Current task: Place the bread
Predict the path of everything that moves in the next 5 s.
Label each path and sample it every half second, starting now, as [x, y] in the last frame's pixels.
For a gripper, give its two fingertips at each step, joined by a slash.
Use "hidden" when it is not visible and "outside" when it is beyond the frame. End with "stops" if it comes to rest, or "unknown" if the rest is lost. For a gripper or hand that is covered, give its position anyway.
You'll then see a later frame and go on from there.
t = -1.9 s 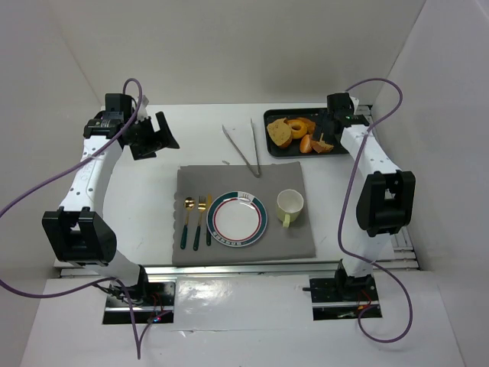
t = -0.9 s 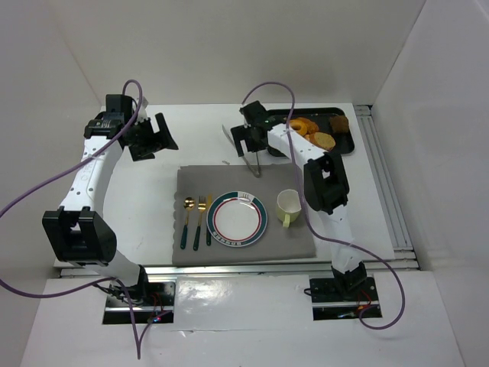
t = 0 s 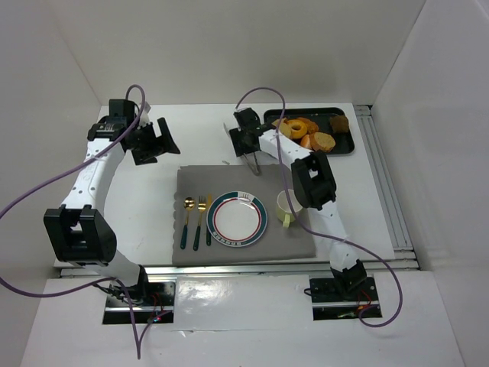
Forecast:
metal tongs: [245, 148] [249, 127] [325, 125] [324, 134] [320, 139] [320, 142] [319, 145] [316, 143] [314, 143] [315, 140] [280, 178]
small oval bread roll: [306, 144] hidden [306, 144] [306, 144] [307, 144] [308, 144] [308, 144] [308, 143] [308, 143] [308, 139] [260, 174]
robot's left gripper: [156, 160]/[178, 151] [157, 160]/[179, 152] [158, 162]/[180, 154] [160, 162]/[181, 154] [162, 165]/[183, 156] [164, 166]/[184, 157] [164, 166]/[184, 158] [164, 166]/[184, 158] [163, 170]/[184, 161] [161, 168]/[182, 159] [158, 166]/[179, 157]
robot's right gripper: [239, 154]/[253, 149] [245, 127]/[251, 126] [324, 122]/[331, 123] [315, 141]/[325, 142] [313, 148]/[323, 149] [315, 148]/[325, 149] [316, 152]/[325, 153] [310, 151]/[321, 153] [309, 153]/[321, 155] [310, 152]/[318, 153] [265, 163]/[272, 161]

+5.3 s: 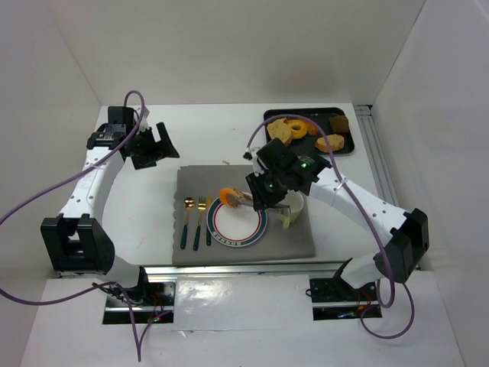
metal tongs: [257, 203] [254, 206] [284, 150] [303, 139] [312, 134] [308, 137] [309, 139] [319, 137] [306, 147] [273, 179] [267, 200]
small oval bread roll: [228, 197] [225, 220] [227, 218] stops
golden bagel: [296, 128] [296, 128] hidden hidden [296, 128] [295, 128] [295, 129] [305, 123] [282, 135] [239, 175] [238, 197]
robot's left gripper: [156, 163]/[177, 155] [155, 164]/[177, 155] [156, 167]/[178, 159] [157, 174]/[179, 166] [157, 176]/[179, 167] [156, 176]/[178, 168] [156, 176]/[178, 168] [156, 175]/[178, 167] [155, 175]/[177, 167] [153, 171]/[175, 163] [152, 170]/[174, 162]
robot's right gripper: [255, 208]/[261, 204] [251, 214]/[265, 205] [290, 143]/[306, 145] [303, 131]/[316, 136] [305, 134]/[315, 140] [303, 139]/[311, 145] [305, 141]/[312, 147] [313, 137]/[316, 140] [325, 136]/[330, 138] [262, 195]/[266, 194] [269, 204]/[273, 202]

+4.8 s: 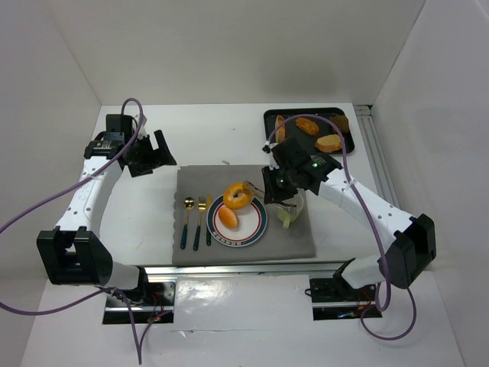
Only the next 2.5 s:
metal tongs: [268, 198] [264, 203] [271, 174] [308, 169] [335, 197] [336, 200]
robot's right gripper: [266, 202]/[270, 201] [264, 205]/[277, 202] [268, 177]/[282, 174] [311, 168]/[326, 169] [328, 193]/[346, 200] [336, 152]/[358, 166]

